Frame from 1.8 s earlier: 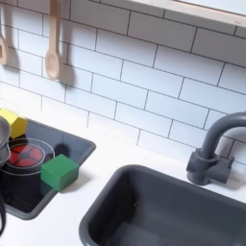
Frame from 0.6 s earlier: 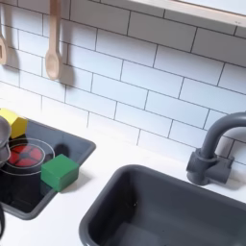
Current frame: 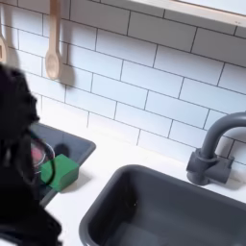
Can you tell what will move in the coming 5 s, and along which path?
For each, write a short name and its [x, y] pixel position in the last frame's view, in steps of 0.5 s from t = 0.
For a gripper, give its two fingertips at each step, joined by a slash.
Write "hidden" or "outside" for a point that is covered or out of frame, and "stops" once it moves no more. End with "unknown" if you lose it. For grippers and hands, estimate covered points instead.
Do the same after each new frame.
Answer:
gripper: outside [5, 208]/[53, 223] [6, 166]/[49, 177] [21, 144]/[56, 155] [31, 141]/[61, 154] [29, 143]/[55, 157] [25, 150]/[50, 166] [25, 151]/[49, 168] [29, 155]/[53, 172] [41, 159]/[64, 175] [46, 163]/[70, 177]

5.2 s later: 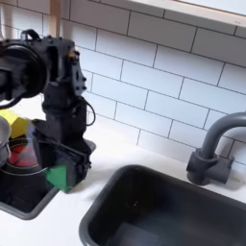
green cube: [64, 174] [66, 170] [74, 171] [71, 161] [68, 151] [62, 137] [38, 112] [12, 98] hidden hidden hidden
gripper: [53, 165]/[77, 180] [53, 165]/[78, 179] [57, 167]/[82, 180] [65, 169]/[78, 175] [63, 163]/[76, 169] [52, 142]/[65, 148] [27, 112]/[42, 118] outside/[6, 104] outside outside outside

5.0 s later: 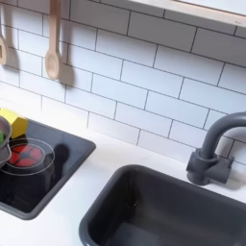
green cube: hidden hidden hidden hidden hidden [12, 178] [15, 178] [19, 179] stops
steel pot: [3, 141] [3, 142] [3, 143] [7, 153] [15, 160] [26, 166] [29, 167] [30, 168] stops
toy carrot: [1, 137] [1, 137] [2, 140] hidden hidden [22, 160] [25, 161] [28, 162] stops
gripper: outside outside outside [4, 161]/[4, 161] [20, 170]/[20, 170] [43, 179]/[43, 179] [52, 180]/[54, 181] [24, 141]/[44, 149] [8, 121]/[36, 131] outside/[27, 115] outside/[22, 113]

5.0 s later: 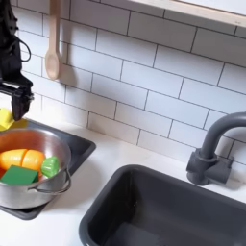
yellow pentagonal block: [11, 123] [11, 123] [11, 123] [11, 123] [11, 123] [13, 120] [15, 114] [19, 108] [25, 96] [29, 118] [26, 147]
gripper: outside/[22, 113] outside/[22, 115] outside/[23, 122] [1, 109]/[25, 118] [1, 112]/[25, 121] [3, 119]/[22, 126] [3, 120]/[22, 126] [8, 102]/[28, 108] [13, 91]/[33, 97] [16, 110]/[37, 118] [12, 133]/[33, 143]

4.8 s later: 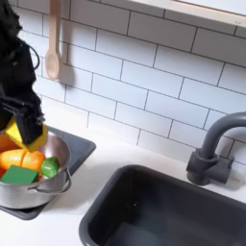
green cube: [20, 179] [20, 179] [20, 179] hidden hidden hidden [25, 187] [25, 187] [25, 187] hidden hidden
yellow pentagonal block: [27, 134] [24, 162] [19, 167] [16, 170] [16, 173] [18, 171] [38, 144] [88, 149] [131, 164] [149, 160] [153, 176]
steel pot: [31, 168] [31, 168] [31, 168] [31, 170] [32, 173] [33, 176] stops
toy carrot: [29, 162] [29, 162] [29, 163] [31, 164] [33, 165] [33, 167] [33, 167] [33, 167] [33, 167] hidden hidden
gripper: [14, 125]/[35, 134] [10, 137]/[36, 151] [4, 137]/[31, 151] [7, 157]/[38, 169] [10, 175]/[40, 181] [14, 174]/[40, 180] [33, 133]/[57, 142] [92, 140]/[113, 153] [132, 155]/[152, 172] [152, 149]/[170, 166] [153, 144]/[174, 164]

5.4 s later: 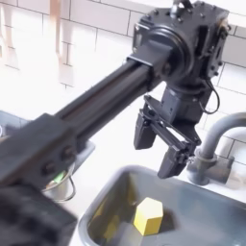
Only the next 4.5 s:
gripper: [149, 146]/[171, 169] [105, 128]/[130, 150] [36, 125]/[64, 144] [6, 153]/[37, 168] [4, 165]/[40, 175] [3, 163]/[41, 167] outside/[36, 160] [6, 169]/[42, 164] [16, 168]/[50, 160] [15, 163]/[48, 155]

